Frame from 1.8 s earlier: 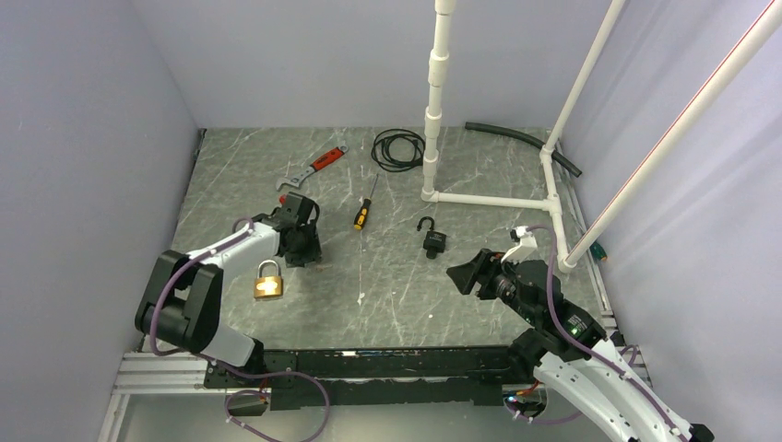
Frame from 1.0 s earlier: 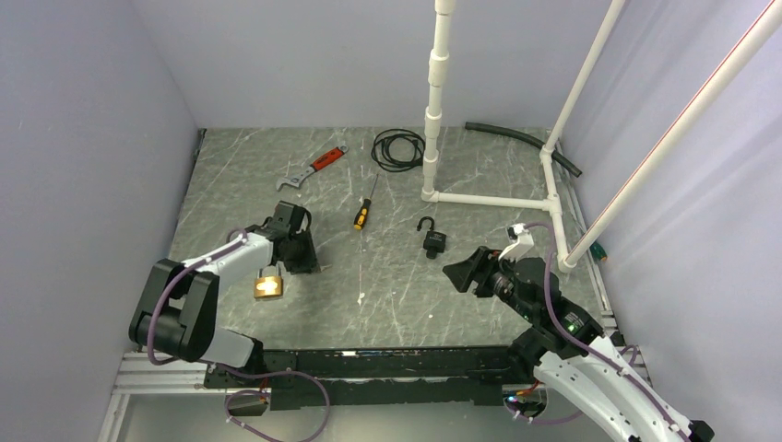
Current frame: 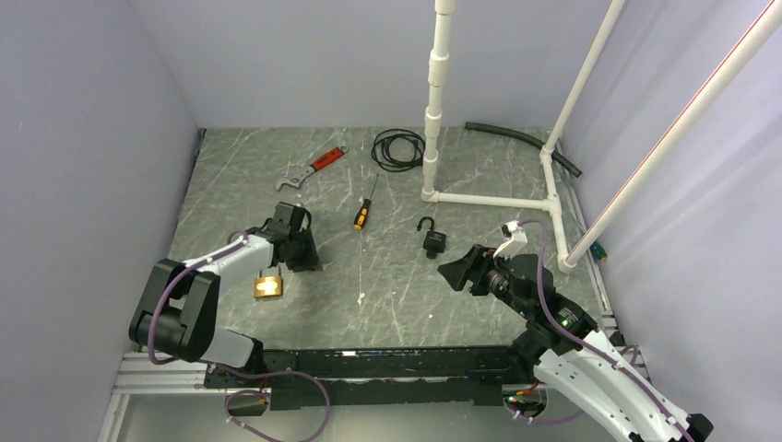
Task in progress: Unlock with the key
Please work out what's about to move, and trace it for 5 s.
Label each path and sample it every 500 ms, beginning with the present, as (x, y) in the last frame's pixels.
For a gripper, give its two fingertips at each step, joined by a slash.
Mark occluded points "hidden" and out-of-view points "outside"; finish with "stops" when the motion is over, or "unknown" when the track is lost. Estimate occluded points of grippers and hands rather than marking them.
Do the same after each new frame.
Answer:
small silver key: (321, 266) (324, 261) (327, 278) (341, 301) (347, 298) (351, 298) (347, 299) (341, 301) (342, 302) stops
robot's left gripper: (314, 267)/(320, 265) (319, 262)/(319, 262) (329, 278)/(329, 278) (330, 302)/(343, 300) (324, 300)/(343, 297) (328, 299)/(349, 296) (331, 299)/(343, 298) (333, 300)/(337, 300) (331, 303)/(335, 303) (338, 302)/(338, 302) (347, 291)/(347, 291)
robot's right gripper: (440, 267)/(460, 268) (440, 266)/(461, 268) (440, 269)/(461, 271) (442, 269)/(462, 270) (441, 269)/(462, 271) (442, 271)/(462, 272) (442, 271)/(462, 272) (440, 274)/(461, 275) (439, 273)/(459, 275) (434, 276)/(454, 277) (408, 283)/(423, 286)

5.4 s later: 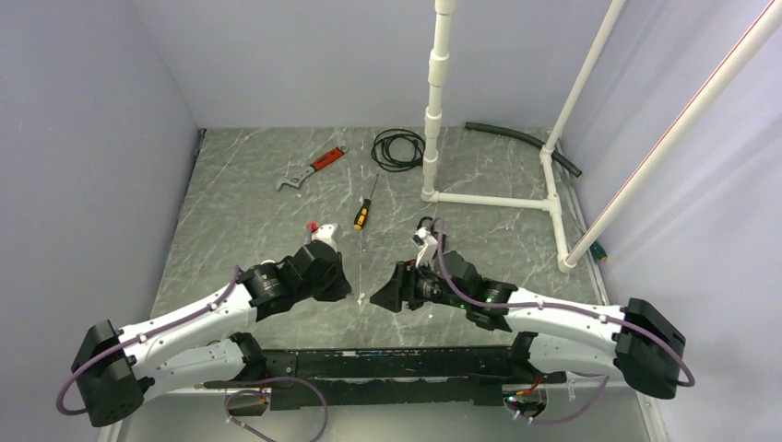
small silver key: (351, 295) (353, 293) (355, 290) (356, 290) (361, 294) (392, 318) (407, 344) (406, 348) stops
robot's left gripper: (350, 288)/(350, 288) (354, 280)/(354, 280) (353, 283)/(353, 283) (353, 282)/(353, 282) (352, 282)/(352, 282) (342, 304)/(357, 304) (382, 318)/(391, 325) (403, 329)/(405, 339) (403, 341)/(403, 349) (403, 346)/(402, 351) (402, 351)/(402, 351)
robot's right gripper: (371, 297)/(387, 292) (356, 303)/(369, 288) (350, 297)/(356, 286) (352, 296)/(353, 294) (355, 296)/(355, 295) (394, 326)/(395, 326) (414, 350)/(415, 349) (411, 362)/(412, 362) stops

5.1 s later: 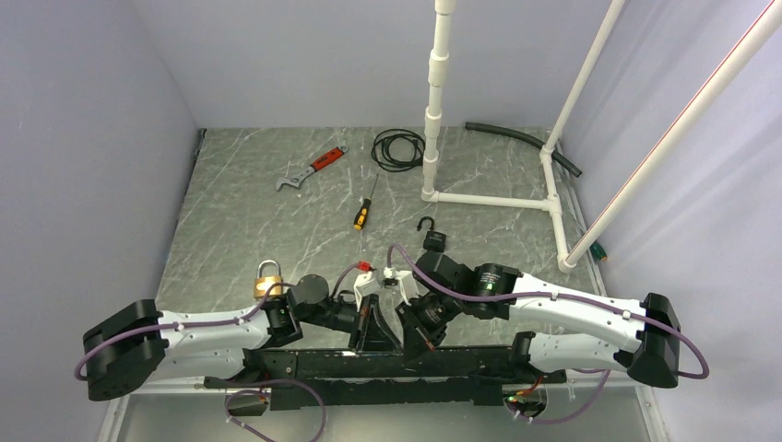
brass padlock: (269, 281) (269, 281) (269, 281) (269, 281) (269, 281) (272, 281) (301, 296) (337, 315) (337, 315) (337, 315) (357, 303)
small silver key: (403, 349) (390, 332) (340, 291) (270, 262) (214, 271) stops
robot's left gripper: (401, 349)/(401, 349) (389, 330)/(389, 330) (347, 293)/(347, 293) (246, 261)/(246, 261) (209, 270)/(209, 270) stops
robot's right gripper: (405, 360)/(405, 359) (398, 352)/(412, 337) (394, 291)/(419, 282) (323, 277)/(351, 271) (258, 289)/(263, 288) (246, 285)/(250, 284) (298, 291)/(301, 289) (320, 288)/(342, 278) (354, 314)/(373, 305) (355, 316)/(370, 309) (371, 301)/(376, 297)

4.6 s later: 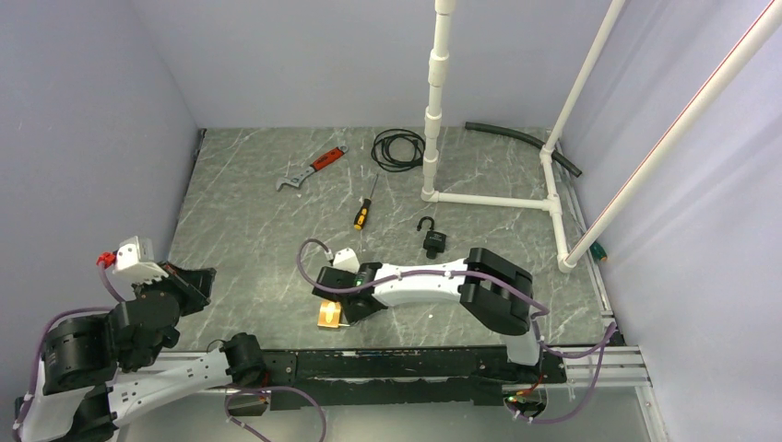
brass padlock: (337, 315) (364, 298) (377, 280) (379, 274) (379, 274) (379, 274) (379, 273) (381, 272) (385, 257) (416, 234) (436, 231)
small silver key: (217, 269) (217, 270) (217, 268) (217, 268) (216, 269) (216, 269) (216, 269) (216, 269) (244, 263) (317, 263) (357, 261)
robot's left gripper: (213, 269)/(213, 269) (213, 269)/(213, 269) (212, 270)/(212, 270) (210, 271)/(210, 271) (210, 272)/(210, 272) (209, 272)/(209, 272) (209, 272)/(209, 272) (209, 272)/(209, 272) (229, 267)/(229, 267) (322, 262)/(322, 262) (366, 259)/(366, 259)
robot's right gripper: (356, 314)/(365, 309) (383, 291)/(386, 286) (375, 253)/(397, 235) (362, 269)/(398, 269) (362, 284)/(398, 287) (365, 284)/(394, 286) (365, 280)/(395, 283) (369, 281)/(394, 282) (367, 275)/(392, 278) (404, 238)/(424, 245) (422, 227)/(447, 238)

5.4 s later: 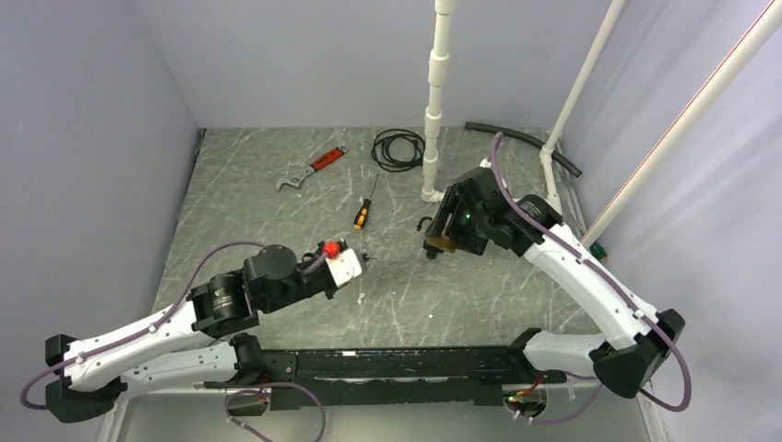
brass padlock: (444, 236) (439, 240) (424, 248) (411, 256) (400, 262) (396, 263) stops
small silver key: (371, 258) (379, 275) (386, 281) (388, 283) (385, 281) (382, 275) stops
robot's left gripper: (368, 258)/(368, 258) (375, 277)/(375, 277) (384, 284)/(384, 284) (385, 287)/(385, 287) (381, 284)/(381, 284) stops
robot's right gripper: (430, 232)/(456, 244) (422, 240)/(447, 254) (408, 247)/(430, 266) (390, 254)/(411, 272) (381, 259)/(402, 278) (379, 259)/(399, 279) (376, 260)/(396, 280) stops

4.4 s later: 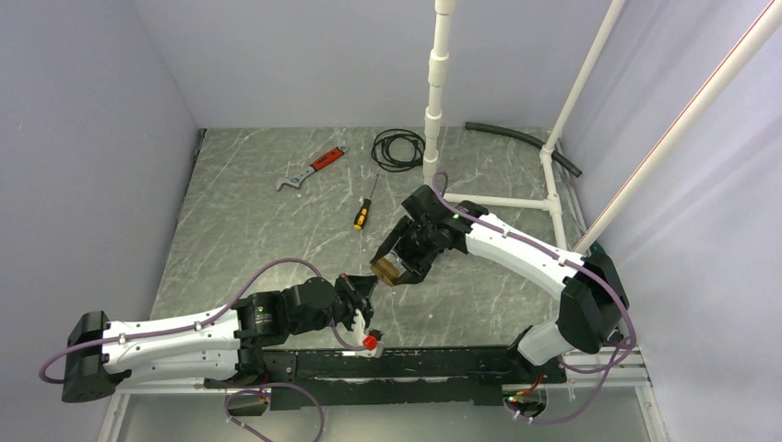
brass padlock: (393, 265) (393, 265) (393, 265) (393, 262) (392, 261) (392, 260) (392, 262) (390, 264) (392, 262) (397, 261) (414, 248)
small silver key: (380, 276) (380, 276) (380, 276) (380, 274) (379, 272) (380, 271) (380, 272) (380, 274) (380, 274) (382, 273) (403, 261)
robot's left gripper: (377, 280)/(377, 280) (377, 280)/(377, 280) (377, 280)/(377, 280) (378, 278)/(378, 278) (377, 276)/(377, 276) (378, 274)/(378, 274) (378, 275)/(378, 275) (378, 277)/(378, 277) (380, 271)/(371, 289) (376, 261)/(371, 292) (374, 224)/(396, 266)
robot's right gripper: (374, 263)/(394, 282) (373, 263)/(394, 282) (374, 262)/(394, 282) (375, 259)/(395, 279) (374, 257)/(393, 277) (374, 255)/(393, 276) (373, 257)/(393, 277) (370, 260)/(392, 279) (373, 257)/(393, 276) (378, 255)/(399, 274) (402, 240)/(422, 258)

